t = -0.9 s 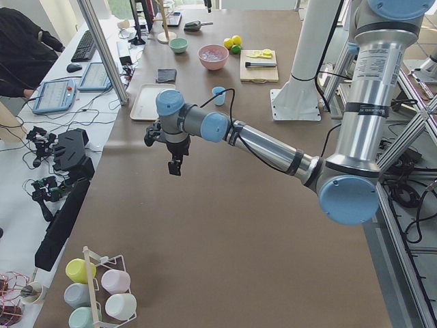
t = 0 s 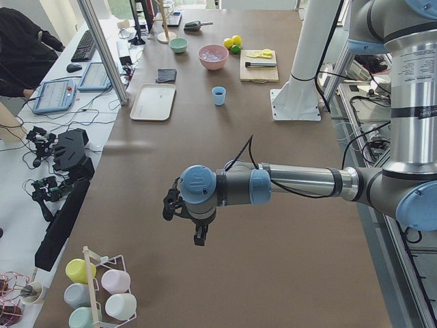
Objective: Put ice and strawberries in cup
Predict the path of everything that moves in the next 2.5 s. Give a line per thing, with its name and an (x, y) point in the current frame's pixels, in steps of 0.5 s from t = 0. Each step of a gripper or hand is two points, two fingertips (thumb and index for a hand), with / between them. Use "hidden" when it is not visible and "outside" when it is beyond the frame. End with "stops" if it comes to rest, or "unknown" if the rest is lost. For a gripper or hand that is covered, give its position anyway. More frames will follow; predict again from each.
human hand on the left: (33, 92)/(31, 98) (35, 88)/(34, 93) (37, 82)/(37, 87) (32, 68)/(33, 74) (29, 57)/(31, 64) (31, 53)/(33, 60)
robot's left gripper: (203, 239)/(208, 213) (203, 251)/(206, 223) (199, 251)/(204, 223) (203, 256)/(207, 228) stops

